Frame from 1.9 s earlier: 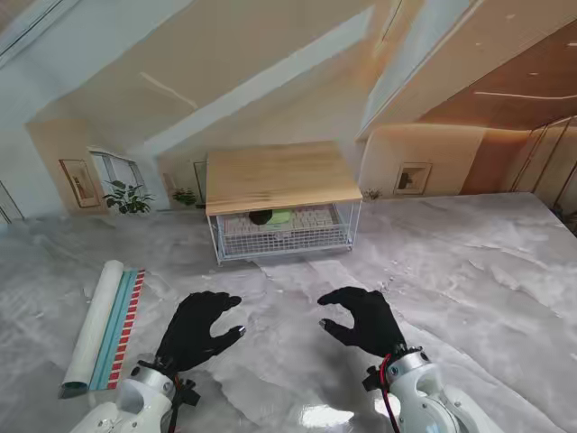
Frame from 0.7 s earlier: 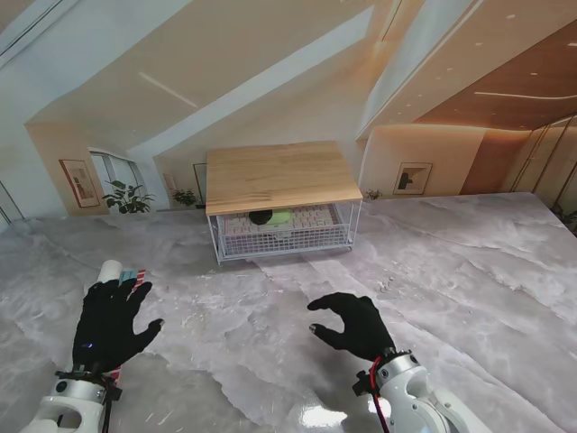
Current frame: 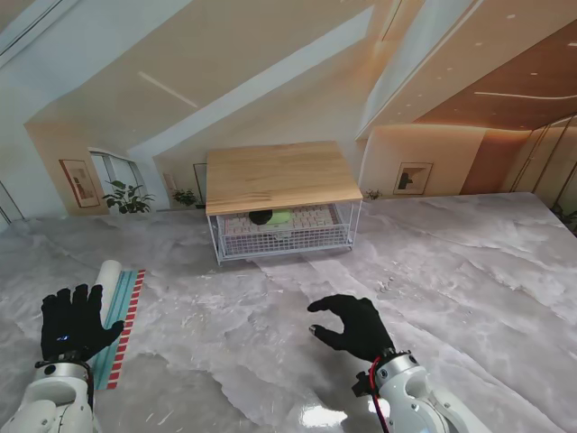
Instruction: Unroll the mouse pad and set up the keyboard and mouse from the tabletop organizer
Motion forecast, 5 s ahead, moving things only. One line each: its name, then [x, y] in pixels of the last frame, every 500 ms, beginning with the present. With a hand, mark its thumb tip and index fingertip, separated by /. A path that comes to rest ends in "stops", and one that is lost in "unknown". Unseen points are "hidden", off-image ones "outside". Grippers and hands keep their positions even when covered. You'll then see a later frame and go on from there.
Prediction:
teal striped mouse pad: [104, 327] [104, 326] [105, 323] [108, 321] [117, 312] [141, 317] [185, 324] [235, 323] [255, 322] [269, 320] [279, 338]
left hand: [122, 325]/[98, 287] [112, 326]/[82, 293] [113, 327]/[85, 305] [108, 329]/[85, 309] [111, 322]/[88, 304] [138, 334]/[114, 314] [180, 346]/[156, 320] [229, 344]/[208, 317] [248, 341]/[227, 316] [260, 339]/[239, 316] [270, 352]/[252, 329]
right hand: [312, 328]/[308, 309] [312, 328]/[308, 309] [312, 329]/[309, 309] [313, 329]/[310, 309] [315, 328]/[313, 309] [306, 332]/[305, 314] [293, 337]/[292, 321] [278, 340]/[278, 324] [275, 331]/[281, 318] [274, 320]/[287, 310] [283, 320]/[300, 308]

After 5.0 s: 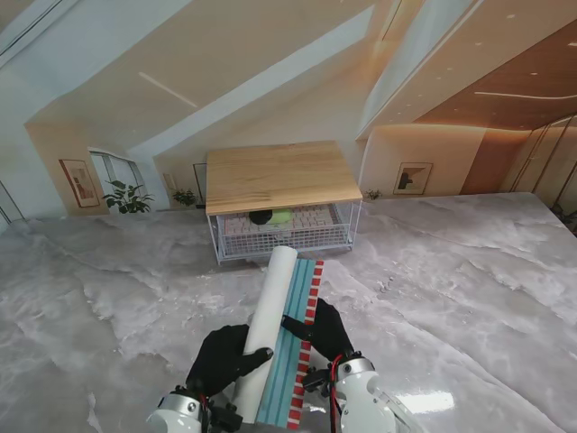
teal striped mouse pad: [279, 338] [289, 346] [310, 343] [320, 337] [309, 339] [303, 340] [302, 340] [301, 340] [295, 339] [284, 338] [275, 337]
left hand: [270, 352]/[252, 329] [280, 356]/[262, 335] [284, 366]/[281, 350] [292, 364]/[291, 350] [283, 347]/[281, 325] [282, 345]/[284, 325] [284, 349]/[289, 334] [288, 356]/[293, 345] [265, 341]/[271, 334] [227, 332]/[231, 321] [191, 323]/[194, 309]
right hand: [283, 320]/[300, 308] [293, 326]/[310, 308] [313, 322]/[327, 302] [324, 314]/[336, 293] [327, 315]/[336, 294] stops

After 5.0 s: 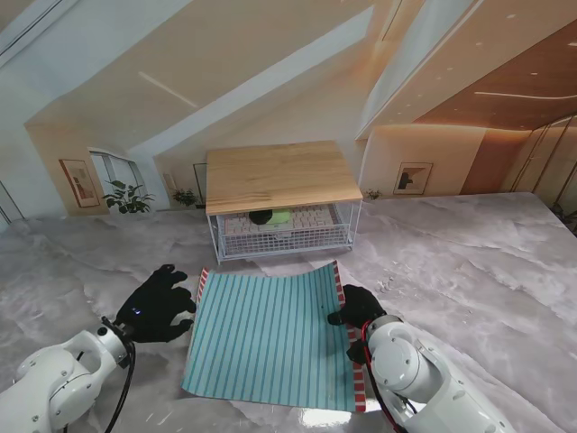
teal striped mouse pad: [275, 337] [271, 337] [286, 336] [310, 330] [335, 324] [349, 322] stops
left hand: [191, 323]/[194, 309] [177, 296]/[178, 280] [193, 300]/[193, 283] [197, 299]/[197, 283] [201, 298]/[201, 282] [204, 296]/[204, 281] [203, 296]/[203, 280] [201, 298]/[201, 277] [196, 300]/[197, 273] stops
right hand: [329, 318]/[338, 297] [332, 318]/[342, 297] [345, 316]/[356, 294] [367, 305]/[377, 284] [389, 294]/[398, 274] [401, 288]/[411, 266] [396, 281]/[405, 250] [372, 271]/[372, 230] [323, 268]/[314, 227] [294, 263]/[284, 226] [286, 256]/[277, 221]

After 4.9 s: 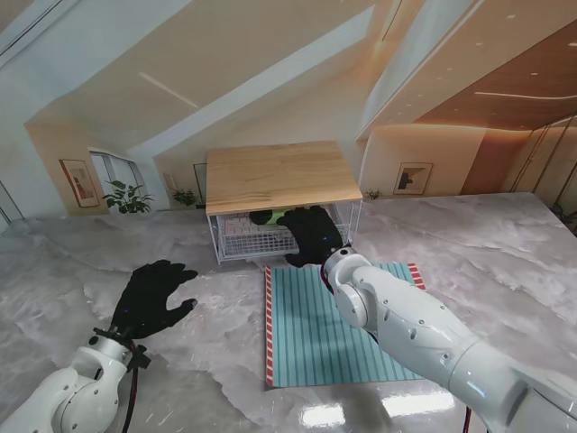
white wire mesh drawer: [281, 219] [281, 219] [281, 219] [281, 220] [282, 222] [282, 223] [282, 227] [283, 230] [283, 233] [284, 237] [285, 242]
green and black mouse: [270, 215] [270, 215] [270, 215] [270, 216] [271, 218] [271, 219] [271, 223] [272, 226] [273, 230] [273, 234] [273, 238]
pink keyboard: [279, 218] [279, 218] [279, 218] [279, 219] [279, 221] [279, 223] [279, 227] [280, 230] [280, 234] [281, 238] [281, 242]
right hand: [287, 257]/[277, 221] [285, 253]/[276, 219] [286, 250]/[277, 219] [287, 250]/[278, 222] [290, 252]/[280, 226] [293, 254]/[282, 230] [294, 259]/[282, 236] [295, 265]/[283, 240] [296, 269]/[284, 244] [297, 274]/[285, 249] [299, 280]/[286, 254]

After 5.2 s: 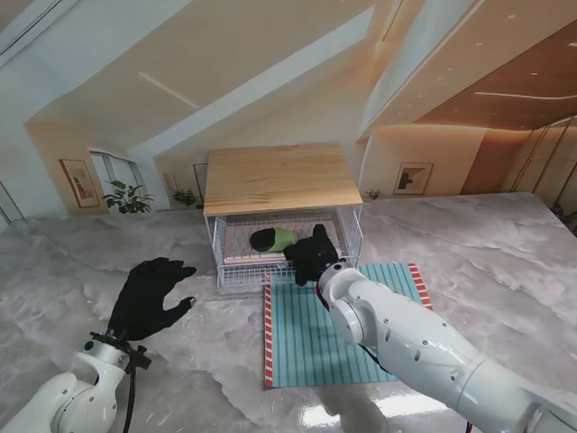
white wire mesh drawer: [285, 244] [286, 247] [286, 249] [286, 251] [286, 251] [286, 255] stops
green and black mouse: [273, 240] [273, 244] [273, 246] [273, 247] [273, 249] [273, 252] stops
pink keyboard: [281, 244] [281, 247] [281, 250] [281, 251] [281, 251] [281, 255] stops
right hand: [299, 282]/[287, 256] [300, 287]/[287, 260] [301, 290]/[288, 264] [301, 291]/[288, 265] [301, 292]/[287, 266] [300, 295]/[287, 268] [298, 297]/[287, 271] [289, 296]/[286, 276] [286, 286]/[278, 266] [281, 270]/[264, 244] [275, 259]/[260, 232]

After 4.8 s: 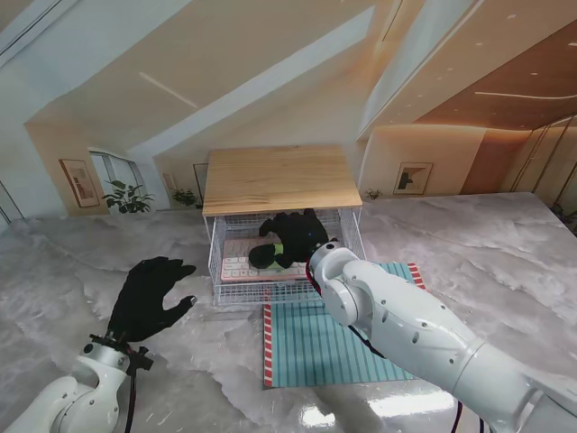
right hand: [277, 259]/[261, 233] [273, 258]/[258, 232] [273, 262]/[256, 236] [274, 265]/[256, 240] [276, 266]/[258, 242] [277, 265]/[258, 242] [277, 265]/[257, 241] [277, 264]/[256, 241] [275, 265]/[254, 242] [271, 267]/[250, 245] [268, 268]/[245, 244]

